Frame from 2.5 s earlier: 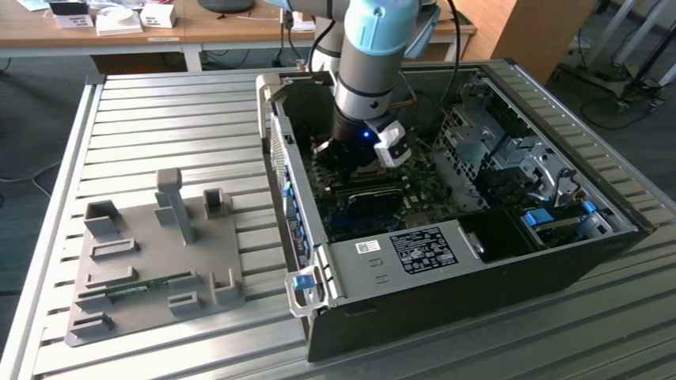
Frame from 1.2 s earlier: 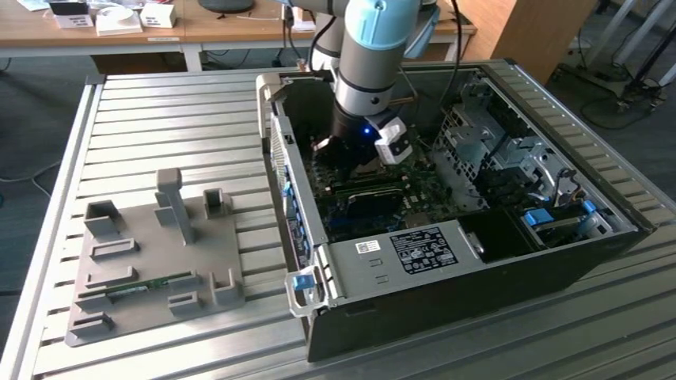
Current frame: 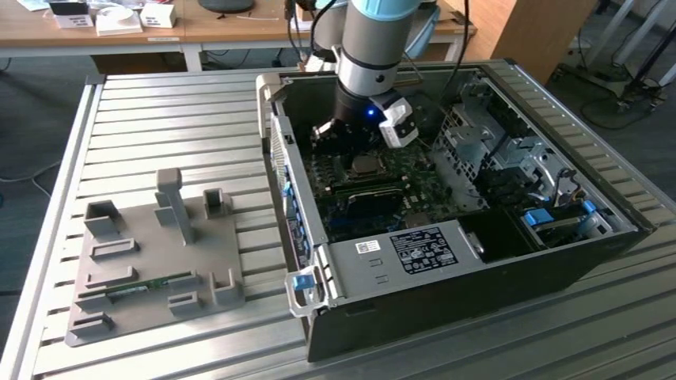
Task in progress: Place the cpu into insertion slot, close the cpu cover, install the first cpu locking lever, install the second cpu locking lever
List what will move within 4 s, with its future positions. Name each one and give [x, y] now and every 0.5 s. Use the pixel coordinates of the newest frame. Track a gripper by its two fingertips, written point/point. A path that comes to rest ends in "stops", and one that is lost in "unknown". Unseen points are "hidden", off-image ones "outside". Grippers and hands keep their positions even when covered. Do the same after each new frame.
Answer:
gripper: [347, 168]/[347, 168] [347, 165]/[347, 165] [348, 165]/[348, 165] [354, 164]/[353, 164] [360, 163]/[359, 163] [367, 161]/[367, 161] [368, 158]/[368, 158] stops

